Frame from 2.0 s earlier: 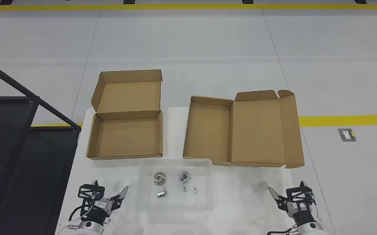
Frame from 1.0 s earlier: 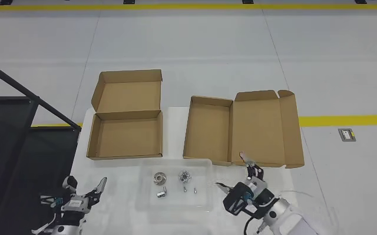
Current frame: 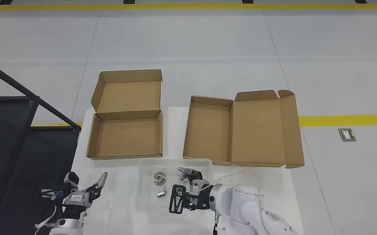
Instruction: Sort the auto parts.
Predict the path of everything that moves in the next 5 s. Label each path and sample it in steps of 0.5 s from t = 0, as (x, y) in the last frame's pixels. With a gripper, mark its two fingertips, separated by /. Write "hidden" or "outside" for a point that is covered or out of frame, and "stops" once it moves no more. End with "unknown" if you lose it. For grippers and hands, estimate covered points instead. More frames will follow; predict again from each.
silver wheel hub: (184, 176) (184, 176) (184, 176) (184, 176) (184, 176) (185, 174) (187, 166) (188, 163) hidden hidden hidden
robot's left gripper: (71, 173)/(109, 174) (71, 176)/(108, 175) (75, 174)/(112, 174) (81, 175)/(118, 178) (82, 176)/(119, 179) (85, 176)/(122, 180) stops
robot's right gripper: (176, 208)/(183, 166) (175, 207)/(183, 169) (174, 202)/(186, 167) (177, 196)/(190, 164) (179, 189)/(190, 166) (177, 181)/(182, 168) (183, 171)/(189, 157) (184, 153)/(192, 142) (191, 131)/(201, 124) (196, 133)/(205, 125) (194, 137)/(208, 127)

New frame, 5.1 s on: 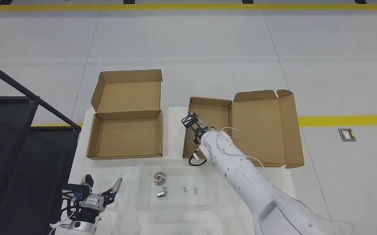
robot's right gripper: (192, 139)/(210, 126) (185, 134)/(209, 118) (178, 132)/(201, 112) (173, 157)/(194, 126) (175, 162)/(195, 130) (167, 182)/(185, 149) (171, 201)/(187, 169) (178, 192)/(192, 176) (176, 193)/(186, 181) (178, 192)/(187, 182) (178, 192)/(185, 185)

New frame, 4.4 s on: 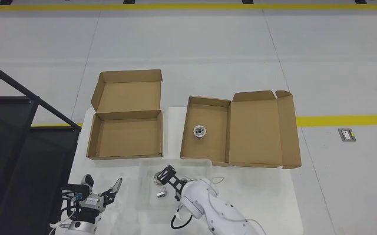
robot's right gripper: (176, 194)/(186, 183) (178, 192)/(186, 184) (180, 193)/(186, 187) (179, 181)/(179, 180) (191, 145)/(191, 144) (205, 138)/(205, 138) (207, 143)/(207, 143) (205, 143)/(212, 139) (201, 142)/(211, 136) (193, 161)/(203, 152) (184, 199)/(197, 182)

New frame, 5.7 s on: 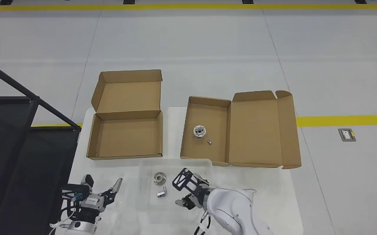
robot's right gripper: (175, 205)/(197, 176) (179, 196)/(200, 182) (187, 192)/(199, 187) (189, 192)/(197, 188) (192, 183)/(192, 183) (192, 154)/(192, 154) (197, 144)/(197, 144) (199, 143)/(199, 143) (202, 144)/(202, 143) (202, 144)/(204, 142) (201, 144)/(207, 141)

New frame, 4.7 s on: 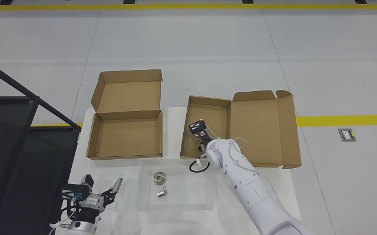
robot's left gripper: (87, 176)/(124, 180) (87, 176)/(124, 180) (87, 176)/(124, 180) (90, 174)/(127, 181) (114, 167)/(145, 193) (139, 168)/(155, 204) (139, 168)/(156, 205) (143, 170)/(154, 209) (149, 172)/(151, 211) (154, 165)/(150, 203) (155, 168)/(150, 206)
robot's right gripper: (201, 144)/(205, 141) (200, 143)/(206, 140) (196, 146)/(204, 142) (179, 169)/(193, 155) (171, 187)/(197, 156) (171, 209)/(194, 170) (172, 211)/(194, 172) (172, 211)/(194, 172) (174, 211)/(197, 173) (196, 216)/(221, 179) (196, 215)/(221, 179)

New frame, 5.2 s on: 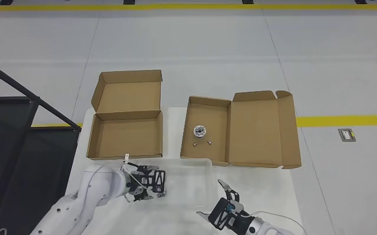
round metal flange: (160, 178) (160, 178) (160, 178) (160, 178) (160, 178) (160, 177) (162, 175) (158, 167) (144, 158) (128, 150) (112, 143)
robot's left gripper: (155, 163)/(151, 201) (162, 166)/(155, 195) (158, 169)/(153, 190) (161, 168)/(155, 188) (162, 169)/(158, 186) (162, 173)/(159, 184) (163, 172)/(162, 178) (164, 165)/(163, 172) (133, 141)/(135, 148) (108, 135)/(112, 141) (108, 138)/(112, 143)

